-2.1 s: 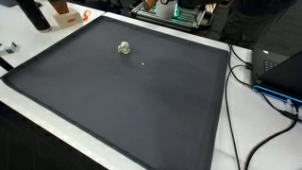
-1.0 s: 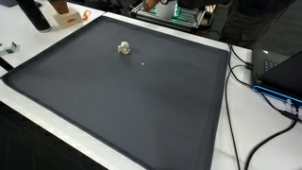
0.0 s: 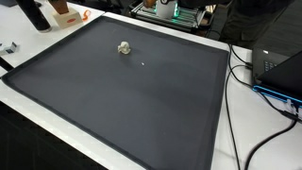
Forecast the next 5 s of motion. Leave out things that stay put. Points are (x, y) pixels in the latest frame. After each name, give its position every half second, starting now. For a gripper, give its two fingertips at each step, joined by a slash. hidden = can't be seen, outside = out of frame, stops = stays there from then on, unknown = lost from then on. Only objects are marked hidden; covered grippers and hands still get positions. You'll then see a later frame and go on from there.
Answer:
wooden dough roller: (150, 1) (150, 2) (151, 2) (151, 2) (148, 3) (136, 8) (121, 16) (113, 22) (109, 24) (106, 25) (107, 25)
robot gripper: outside outside outside outside outside outside outside (105, 7)/(110, 5) (102, 9)/(108, 8) (99, 12)/(105, 11) (100, 12)/(105, 11)

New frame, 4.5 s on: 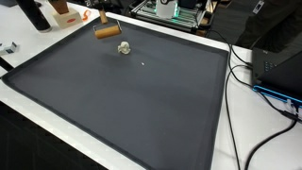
wooden dough roller: (106, 25) (107, 25) (107, 25) (108, 24) (109, 21) (111, 17) (114, 13) (116, 14) (117, 18) (117, 24) (117, 28)
robot gripper: (99, 12)/(105, 11) (100, 12)/(105, 11) (101, 12)/(106, 11) (101, 11)/(107, 10) (101, 8)/(107, 7) (105, 4)/(112, 3) outside (116, 0)/(122, 1) (118, 6)/(123, 8) (121, 14)/(125, 18) (123, 18)/(127, 24)

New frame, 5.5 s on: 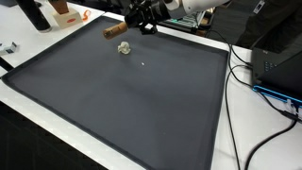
wooden dough roller: (117, 30) (117, 31) (117, 33) (117, 34) (116, 34) (114, 32) (113, 28) (115, 23) (118, 16) (122, 13) (123, 13)
robot gripper: (125, 21)/(128, 28) (125, 23)/(128, 29) (126, 26)/(128, 32) (126, 27)/(128, 34) (125, 27)/(128, 33) (122, 24)/(125, 30) (118, 18)/(122, 23) (116, 14)/(121, 17) outside outside outside

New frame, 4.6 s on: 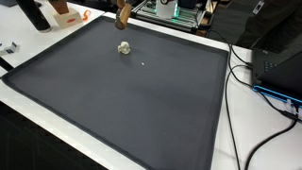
wooden dough roller: (122, 12) (123, 13) (122, 26) (121, 39) (121, 43) (124, 46) (126, 46) (130, 46) (133, 45) (136, 44) (139, 44)
white dough lump: (124, 48) (124, 48) (124, 48) (124, 48) (126, 48) (129, 48) (130, 48) (132, 48) stops
robot gripper: outside outside outside (118, 24)/(118, 21) (119, 31)/(119, 27) (122, 33)/(122, 29) (124, 34)/(123, 30) (127, 34)/(126, 31) (130, 34)/(129, 31) (133, 34)/(131, 31) (135, 34)/(133, 31)

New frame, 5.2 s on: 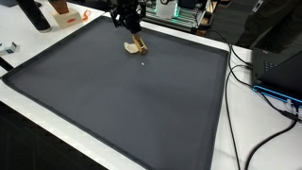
wooden dough roller: (140, 43) (142, 43) (142, 41) (139, 34) (136, 24) (133, 13) (129, 20) (123, 27) (116, 29) stops
robot gripper: (136, 34)/(134, 31) (138, 33)/(136, 30) (137, 31)/(135, 27) (135, 23)/(133, 20) (132, 12)/(131, 10) (129, 1)/(129, 1) (125, 6)/(125, 5) (119, 12)/(122, 10) (114, 16)/(117, 14) (113, 19)/(117, 17) (113, 21)/(118, 19)

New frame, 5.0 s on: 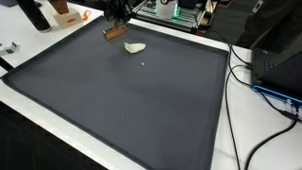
wooden dough roller: (115, 30) (115, 29) (115, 28) (114, 28) (114, 28) (114, 27) (111, 25) (110, 27) (117, 30) (129, 31) (140, 31)
robot gripper: (113, 21)/(118, 19) (114, 22)/(119, 21) (114, 23)/(119, 21) (114, 23)/(119, 21) (113, 23)/(118, 21) (112, 23)/(117, 21) (110, 20)/(115, 18) (109, 19)/(113, 16) (113, 17)/(116, 14) (123, 15)/(124, 12) (132, 15)/(132, 13)

